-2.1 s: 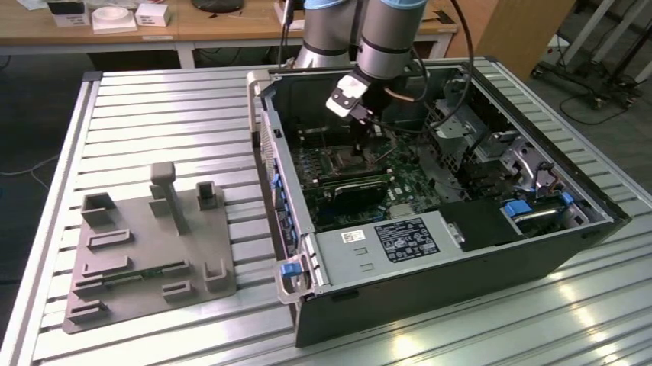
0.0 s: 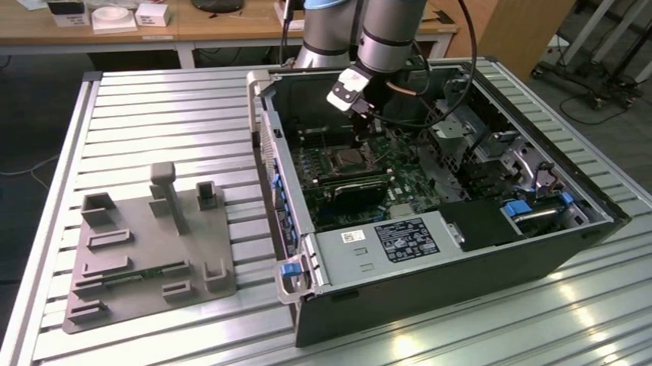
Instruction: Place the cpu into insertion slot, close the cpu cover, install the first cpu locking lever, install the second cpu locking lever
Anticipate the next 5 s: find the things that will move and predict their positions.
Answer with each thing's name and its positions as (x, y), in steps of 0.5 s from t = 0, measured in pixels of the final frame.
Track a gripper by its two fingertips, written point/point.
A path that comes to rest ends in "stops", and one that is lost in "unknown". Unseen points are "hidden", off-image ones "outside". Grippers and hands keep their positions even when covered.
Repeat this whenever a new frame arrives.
gripper: (357, 148)/(357, 148) (357, 148)/(356, 148) (357, 148)/(357, 148) (357, 148)/(357, 148) (357, 148)/(357, 148) (358, 144)/(358, 144) (360, 139)/(360, 139) (360, 138)/(360, 138) (363, 138)/(363, 138) (370, 138)/(370, 138) (371, 136)/(371, 136)

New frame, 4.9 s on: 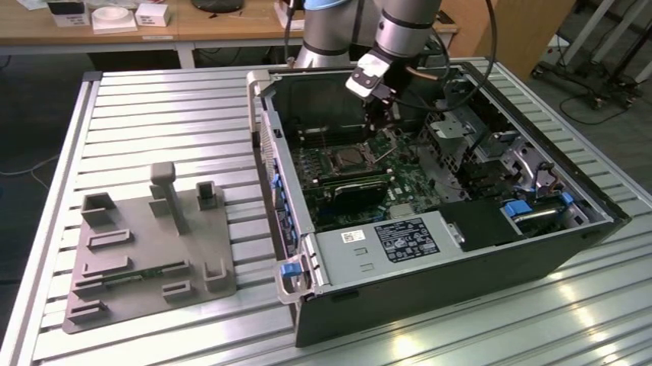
gripper: (371, 137)/(371, 137) (372, 135)/(372, 135) (373, 134)/(373, 134) (379, 134)/(379, 134) (384, 134)/(384, 133) (386, 133)/(386, 133) (395, 133)/(395, 132) (399, 132)/(399, 132) (404, 132)/(404, 132) (403, 136)/(403, 135) (402, 139)/(402, 139)

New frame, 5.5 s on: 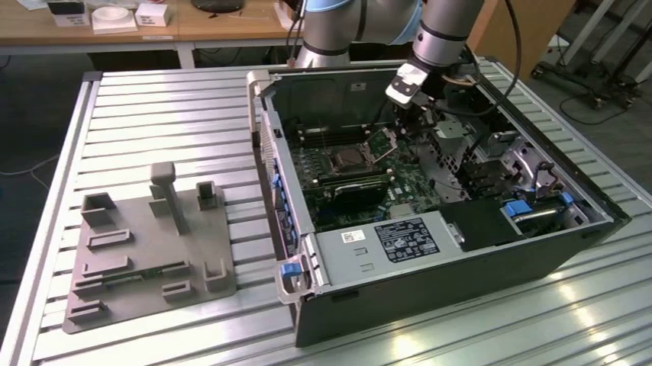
first metal cpu locking lever: (386, 154) (386, 152) (384, 151) (382, 149) (380, 149) (376, 148) (371, 149) (368, 150) (365, 152) (363, 154) (361, 155)
second metal cpu locking lever: (377, 134) (375, 133) (374, 131) (372, 130) (369, 130) (366, 130) (361, 131) (358, 133) (356, 134) stops
gripper: (400, 141)/(400, 141) (396, 142)/(396, 141) (393, 142)/(393, 142) (388, 142)/(388, 142) (384, 143)/(384, 143) (380, 144)/(380, 144) (376, 145)/(375, 145) (371, 146)/(371, 146) (368, 147)/(368, 147) stops

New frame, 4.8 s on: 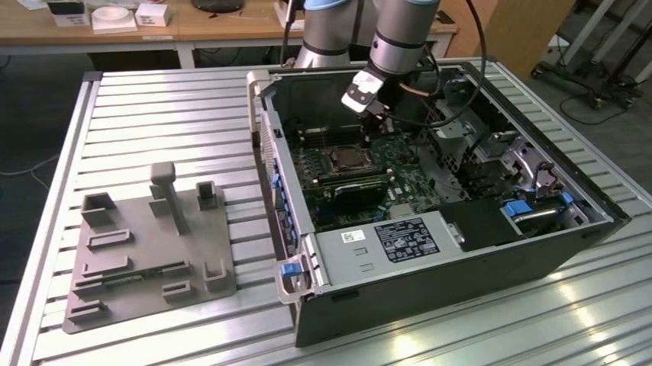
first metal cpu locking lever: (362, 155) (360, 155) (359, 156) (358, 158) (356, 159) (355, 161) (354, 163) (353, 164) stops
second metal cpu locking lever: (352, 136) (351, 137) (350, 138) (348, 139) (348, 141) (347, 142) (346, 144) stops
gripper: (366, 148)/(366, 148) (364, 148)/(364, 148) (361, 149)/(361, 149) (360, 149)/(360, 149) (357, 151)/(357, 151) (351, 152)/(351, 152) (343, 153)/(343, 153) (341, 156)/(341, 156) stops

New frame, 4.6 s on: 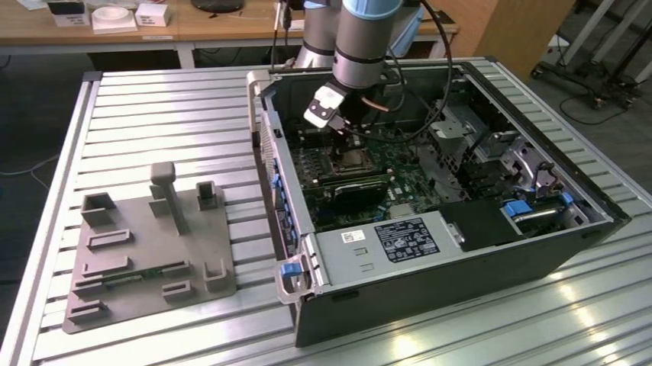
gripper: (338, 160)/(338, 160) (338, 158)/(338, 158) (339, 158)/(339, 158) (343, 157)/(343, 157) (349, 157)/(349, 157) stops

